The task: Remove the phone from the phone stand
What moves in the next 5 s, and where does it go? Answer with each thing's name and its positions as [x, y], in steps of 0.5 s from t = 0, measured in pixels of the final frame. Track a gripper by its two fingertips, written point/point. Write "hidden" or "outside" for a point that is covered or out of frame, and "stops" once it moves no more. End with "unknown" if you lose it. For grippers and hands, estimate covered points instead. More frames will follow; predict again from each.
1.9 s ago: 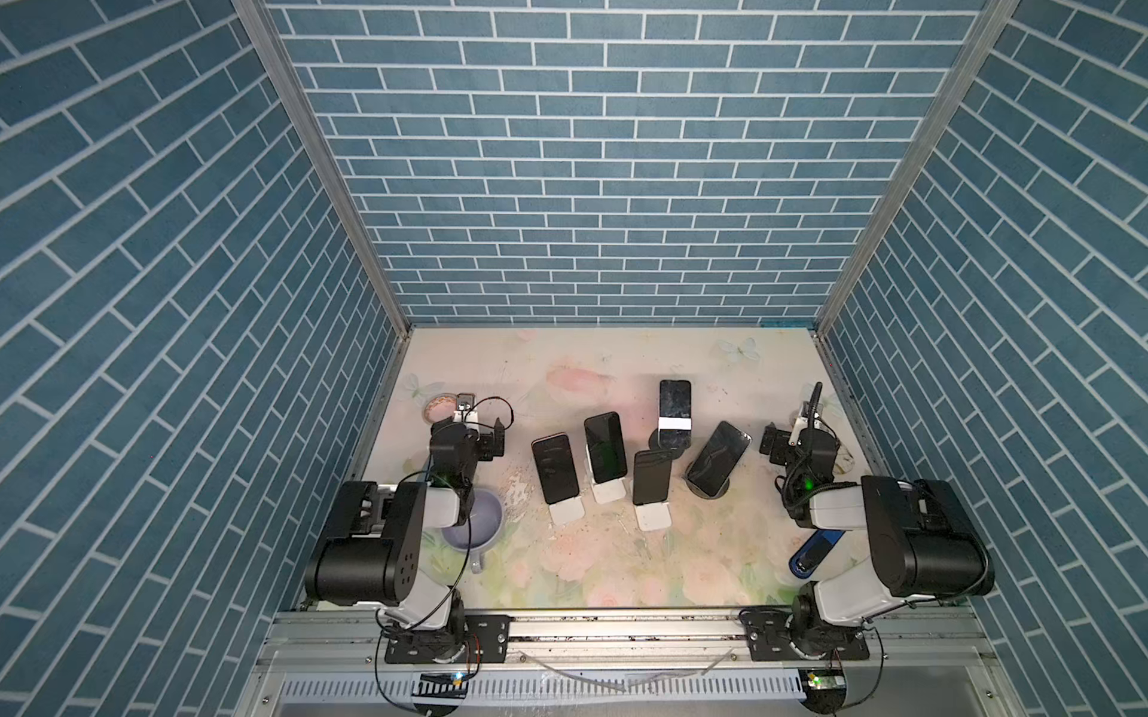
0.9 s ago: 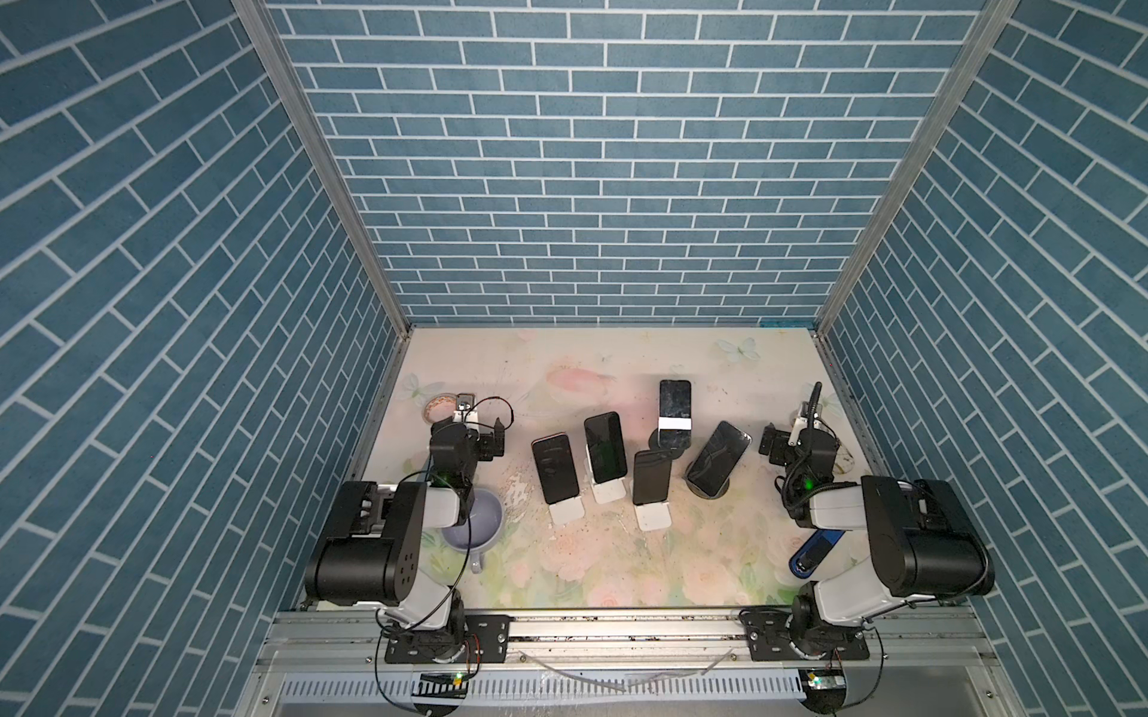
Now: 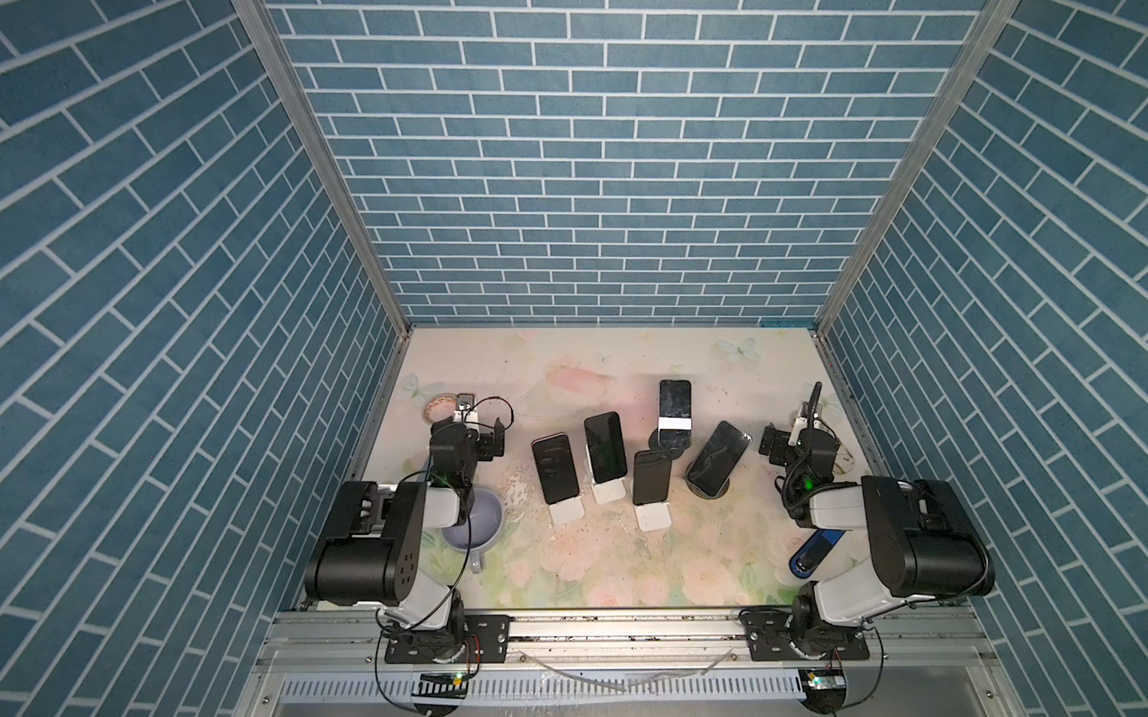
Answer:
robot's left gripper: [454, 418]/[498, 420] [436, 398]/[484, 397] [420, 407]/[469, 389] [459, 421]/[510, 406] [488, 446]/[540, 429] [520, 444]/[571, 430] [527, 448]/[579, 434] [536, 453]/[585, 438] [531, 462]/[580, 446] stops
robot's right gripper: [771, 426]/[815, 435] [782, 407]/[829, 417] [778, 397]/[828, 410] [784, 414]/[834, 435] [776, 422]/[824, 442] [767, 432]/[816, 447] stops

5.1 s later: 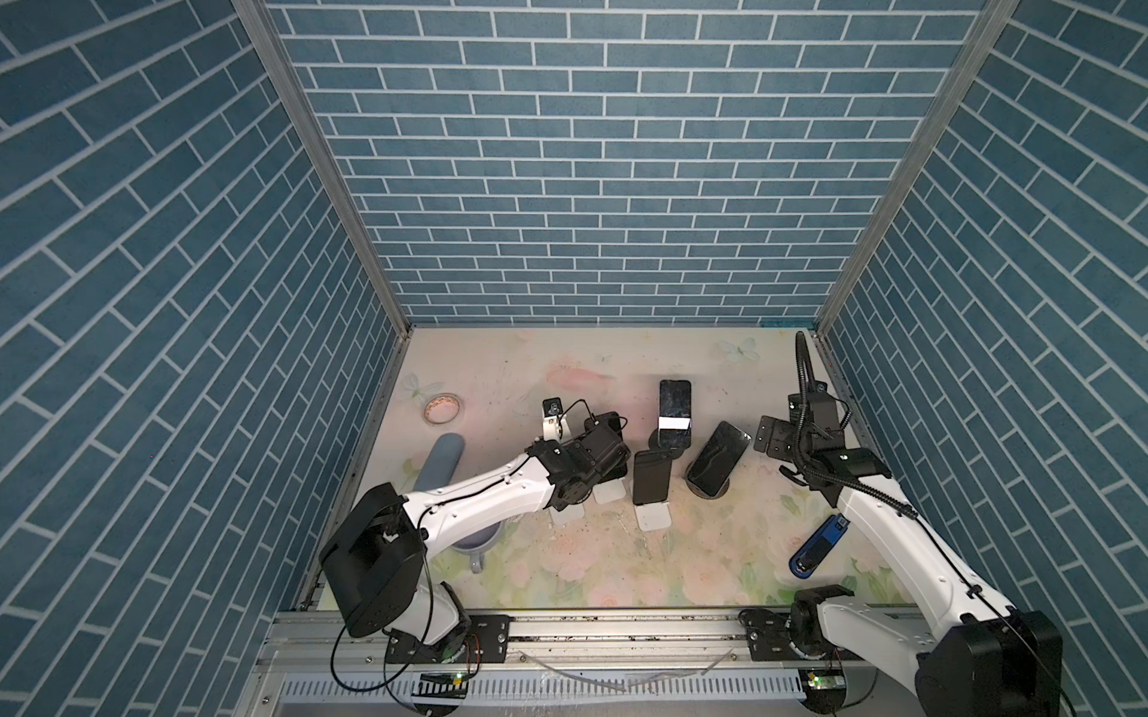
black phone with pinkish rim: hidden hidden hidden hidden [510, 440] [514, 422] stops
robot's left gripper: [535, 453]/[570, 445] [533, 452]/[569, 445] [520, 429]/[560, 425] [476, 414]/[515, 407] [491, 416]/[525, 412] [495, 403]/[526, 399] [496, 404]/[525, 401] [497, 404]/[526, 401] [499, 404]/[528, 401] [499, 410]/[531, 407] [500, 413]/[535, 410]

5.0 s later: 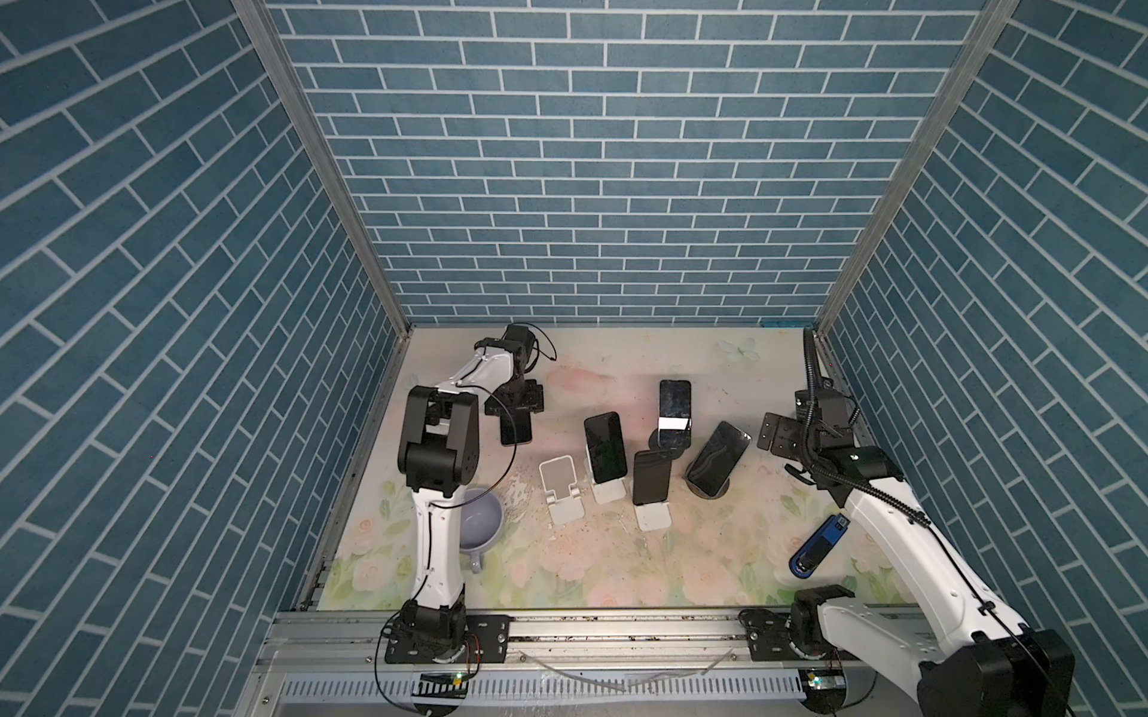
robot's left gripper: [500, 413]/[535, 410] [505, 438]/[541, 434] [513, 443]/[549, 442] [536, 446]/[565, 447] [534, 447]/[565, 453] [536, 454]/[563, 464] [547, 466]/[563, 473] [552, 468]/[560, 472] [546, 469]/[550, 472] [540, 462]/[556, 470] [551, 472]/[559, 475]

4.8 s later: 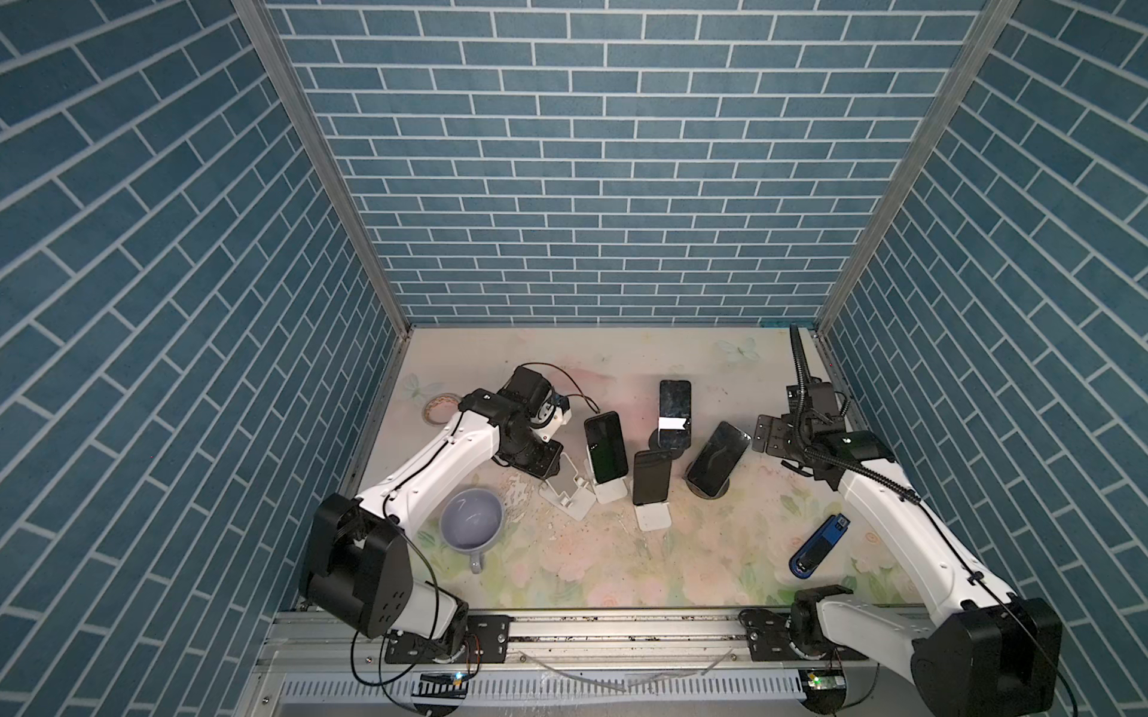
white phone stand: [567, 486] [559, 484] [551, 483] [541, 459] [533, 408] [565, 378] [573, 375] [574, 373] [571, 370] hidden hidden
robot's left gripper: [547, 467]/[559, 472] [554, 473]/[557, 474] [544, 475]/[547, 477] [532, 448]/[535, 449] [528, 394]/[532, 396] [561, 364]/[564, 365] [571, 361]/[574, 362] [561, 371]/[571, 372] [550, 371]/[577, 376] [542, 362]/[584, 369] [532, 382]/[579, 389]

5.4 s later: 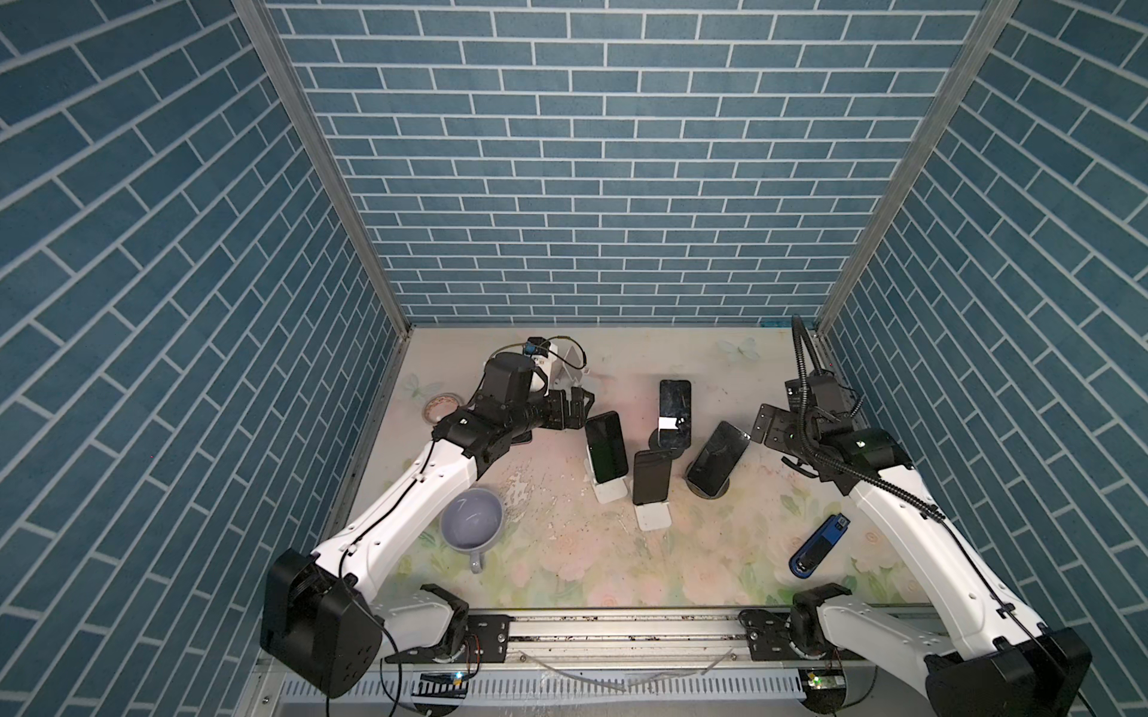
robot's left gripper: [551, 394]/[593, 398] [554, 405]/[594, 409] [556, 415]/[596, 418] [556, 419]/[596, 424] [556, 423]/[596, 429] stops
robot's right gripper: [760, 421]/[810, 438] [743, 414]/[793, 430] [723, 420]/[772, 437] [712, 419]/[757, 441] [702, 423]/[746, 444] [701, 426]/[743, 448] [705, 429]/[747, 452] [709, 436]/[752, 460] [706, 436]/[748, 460] stops

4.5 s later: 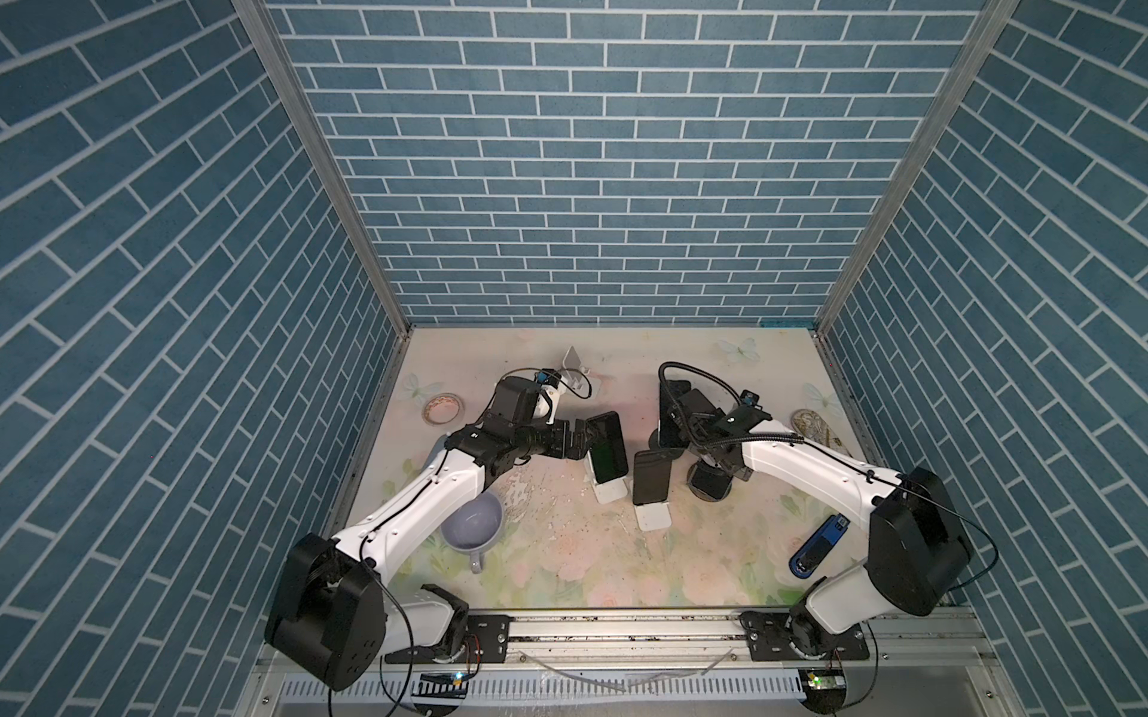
black phone: [717, 459] [720, 454] [723, 449] [740, 445] [772, 443] [763, 446] [749, 435] [734, 421] stops
robot's left gripper: [559, 428]/[597, 434] [559, 428]/[597, 434] [559, 427]/[597, 434] [557, 425]/[597, 432] [555, 424]/[595, 430] [552, 425]/[592, 431] [547, 424]/[589, 430] [543, 422]/[585, 429] stops
robot's right gripper: [709, 441]/[743, 459] [710, 441]/[741, 457] [703, 436]/[737, 446] [717, 429]/[754, 435] [759, 420]/[797, 428] [746, 426]/[780, 429] [729, 413]/[759, 414] [717, 403]/[746, 404] [713, 406]/[741, 407] stops

